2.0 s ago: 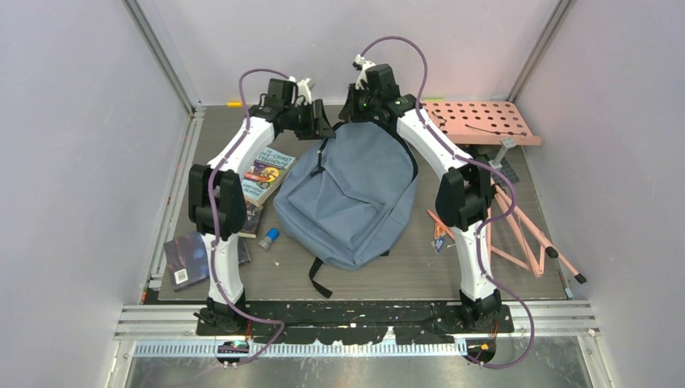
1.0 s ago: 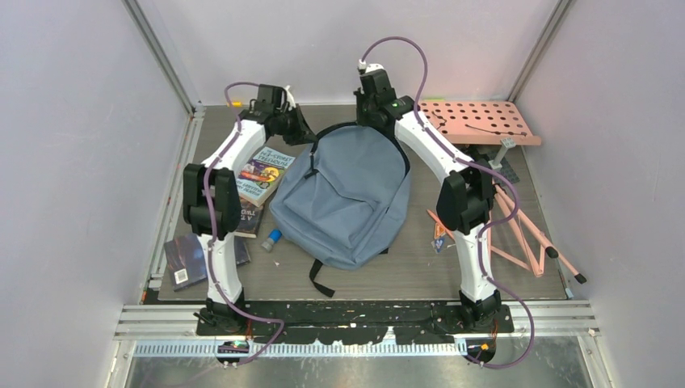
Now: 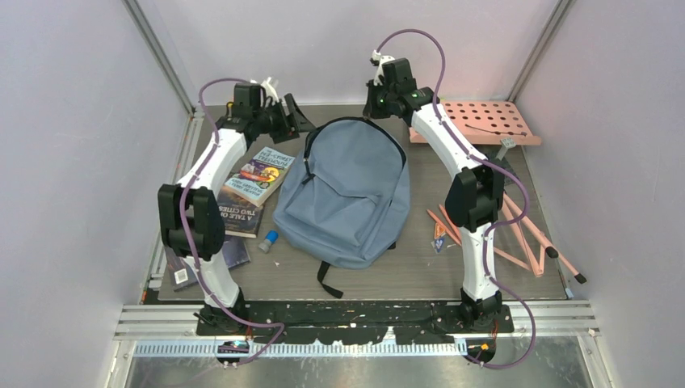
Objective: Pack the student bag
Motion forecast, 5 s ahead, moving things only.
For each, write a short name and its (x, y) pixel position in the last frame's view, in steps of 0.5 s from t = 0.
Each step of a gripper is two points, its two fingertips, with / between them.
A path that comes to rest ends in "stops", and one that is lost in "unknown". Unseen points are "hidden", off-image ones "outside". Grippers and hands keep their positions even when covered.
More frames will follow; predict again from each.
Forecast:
robot's left gripper: (300, 135)/(315, 127) (326, 105)/(342, 108) (323, 116)/(340, 120) (336, 126)/(342, 127) (337, 122)/(338, 122) (311, 109)/(312, 108) (302, 125)/(302, 124) (287, 135)/(302, 132) (299, 103)/(318, 107) (327, 111)/(346, 121) (336, 116)/(337, 116)
robot's right gripper: (365, 113)/(365, 113) (353, 114)/(353, 114) (350, 116)/(350, 116) (352, 119)/(352, 119) (367, 118)/(367, 118) (379, 114)/(379, 114) (375, 119)/(375, 119) (369, 120)/(369, 120) (368, 121)/(368, 121) (367, 121)/(367, 121) (373, 120)/(373, 120)

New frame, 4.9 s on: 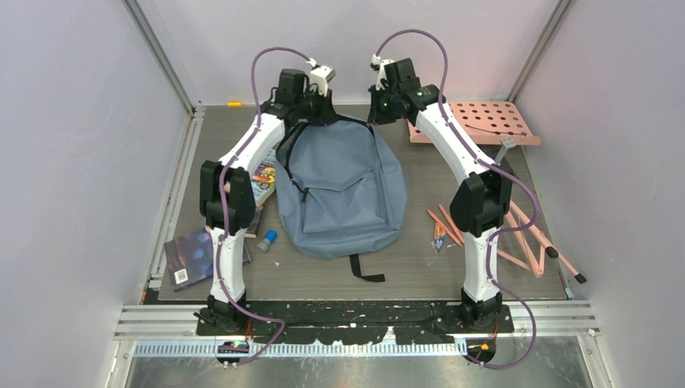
robot's left gripper: (336, 116)/(337, 117) (328, 104)/(329, 104) (295, 118)/(296, 117) (282, 135)/(283, 135) (278, 160)/(281, 159) (271, 131)/(292, 130) (301, 117)/(319, 120) (321, 130)/(327, 131) (322, 129)/(323, 129) (297, 128)/(298, 128) (288, 132)/(291, 130)
robot's right gripper: (371, 120)/(371, 120) (378, 118)/(378, 118) (366, 121)/(366, 121) (355, 123)/(355, 123) (345, 126)/(345, 126) (354, 123)/(354, 123) (352, 124)/(352, 124) (352, 126)/(352, 126) (358, 123)/(358, 123) (352, 122)/(352, 122) (349, 127)/(358, 125)

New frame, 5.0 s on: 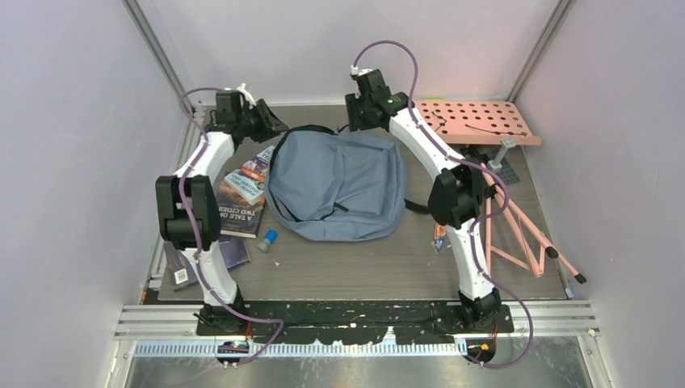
blue-grey backpack: (335, 183) (335, 184) (336, 184) (336, 184) (336, 184) (335, 186) (334, 187) (344, 183) (351, 181) stops
robot's left gripper: (280, 132)/(287, 127) (281, 124)/(300, 121) (294, 177)/(315, 177) (275, 202)/(299, 201) (275, 203)/(288, 202) (267, 204)/(282, 202) (275, 205)/(276, 205) (295, 183)/(296, 183) (326, 179)/(327, 179) (338, 183)/(339, 184) (343, 186)/(343, 186)
robot's right gripper: (351, 127)/(364, 125) (358, 111)/(375, 108) (382, 109)/(400, 107) (386, 111)/(403, 110) (386, 110)/(402, 109) (387, 109)/(403, 109) (388, 106)/(403, 105) (390, 108)/(401, 107) (372, 109)/(386, 110) (340, 133)/(353, 139) (330, 161)/(338, 162)

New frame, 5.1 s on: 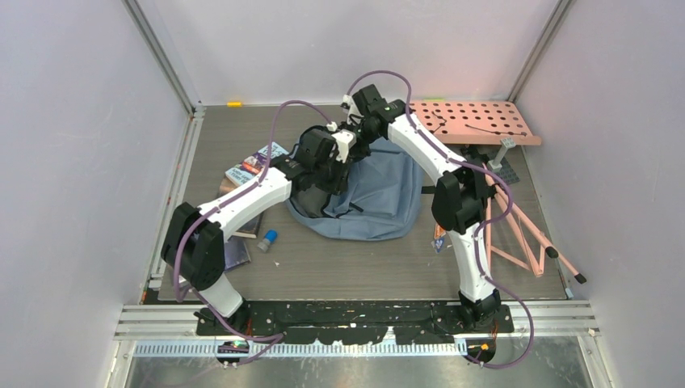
colorful paperback with purple back cover: (255, 169) (257, 170) (260, 170) (262, 170) (263, 170) (265, 170) (268, 170) (269, 170) (272, 168) (272, 166) (266, 163)
robot's left gripper: (339, 184)/(347, 188) (300, 165)/(330, 173) (280, 176)/(297, 177) (281, 183)/(282, 183) (291, 188)/(292, 188) (288, 181)/(300, 181) (261, 152)/(292, 158) (254, 167)/(280, 181) (257, 171)/(279, 187) (261, 170)/(270, 177) (259, 167)/(261, 169)
robot's right gripper: (337, 166)/(338, 166) (348, 158)/(349, 158) (360, 156)/(360, 156) (393, 165)/(393, 165) (399, 182)/(408, 181) (406, 179)/(416, 178) (405, 165)/(416, 164) (402, 163)/(413, 162) (401, 162)/(412, 161) (398, 157)/(409, 157) (391, 159)/(403, 159)

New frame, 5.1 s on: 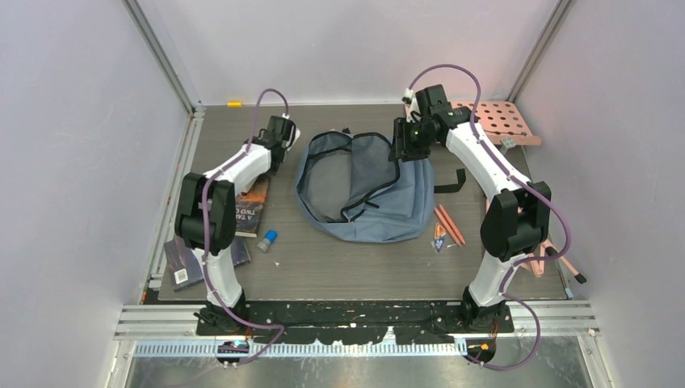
blue-grey backpack: (365, 185) (365, 185) (365, 185) (365, 185) (365, 185) (365, 185) (371, 179) (377, 176) stops
colorful paperback with purple back cover: (265, 163) (254, 145) (318, 138) (326, 152) (332, 166) (334, 170) (343, 162) (353, 159) (363, 165) (370, 172) (372, 176)
robot's left gripper: (258, 166)/(260, 167) (263, 139)/(267, 140) (315, 142)/(318, 142) (332, 156)/(334, 155) (330, 169)/(336, 167) (329, 176)/(335, 173) (336, 169)/(339, 167) (348, 157)/(350, 155) (357, 166)/(359, 164) (375, 176)/(377, 174) (363, 185)/(376, 180)
robot's right gripper: (390, 159)/(402, 160) (396, 160)/(407, 162) (388, 163)/(397, 166) (389, 161)/(389, 161) (391, 159)/(391, 159) (391, 157)/(391, 157) (390, 140)/(390, 140) (390, 126)/(390, 126) (384, 118)/(384, 118) (375, 118)/(375, 118) (376, 123)/(376, 123)

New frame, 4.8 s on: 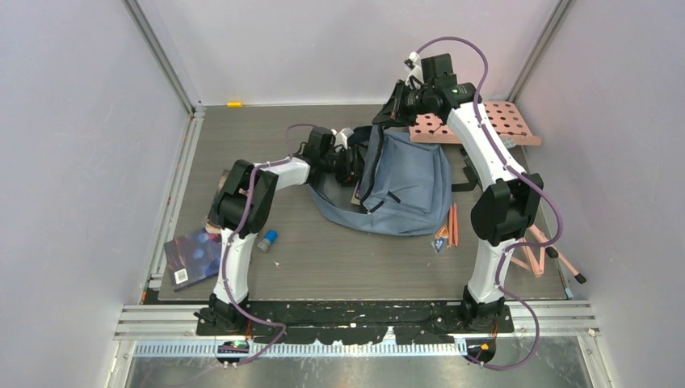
A Tale of Two Cities book: (239, 205) (239, 205) (239, 205) (239, 205) (237, 204) (236, 204) (261, 192) (297, 174) stops
robot's left gripper: (368, 183)/(376, 178) (336, 163)/(354, 160) (270, 168)/(300, 170) (245, 198)/(274, 210) (240, 210)/(266, 224) (243, 213)/(247, 215) (261, 184)/(266, 185) (289, 176)/(293, 174) (283, 176)/(291, 174) (281, 181)/(298, 175) (286, 173)/(296, 171)

